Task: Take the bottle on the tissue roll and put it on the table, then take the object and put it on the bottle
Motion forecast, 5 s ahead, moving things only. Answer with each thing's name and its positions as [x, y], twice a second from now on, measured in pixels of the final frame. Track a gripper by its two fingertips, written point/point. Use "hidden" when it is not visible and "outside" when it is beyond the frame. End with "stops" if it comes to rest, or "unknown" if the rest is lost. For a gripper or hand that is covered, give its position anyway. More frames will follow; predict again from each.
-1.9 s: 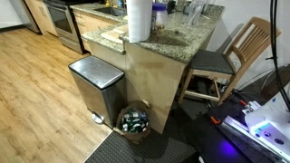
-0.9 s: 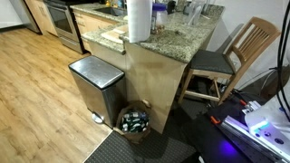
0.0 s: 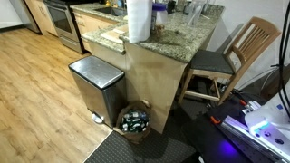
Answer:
small clear bottle with red cap: hidden hidden hidden hidden [188, 19] [186, 19] [184, 17] [182, 15] [180, 14] [179, 13] hidden
gripper: outside outside outside [185, 17]/[189, 18] [185, 22]/[188, 21] [182, 22]/[185, 21] [180, 17]/[183, 16] [180, 18]/[183, 16] [179, 17]/[181, 15] [178, 17]/[181, 15] outside

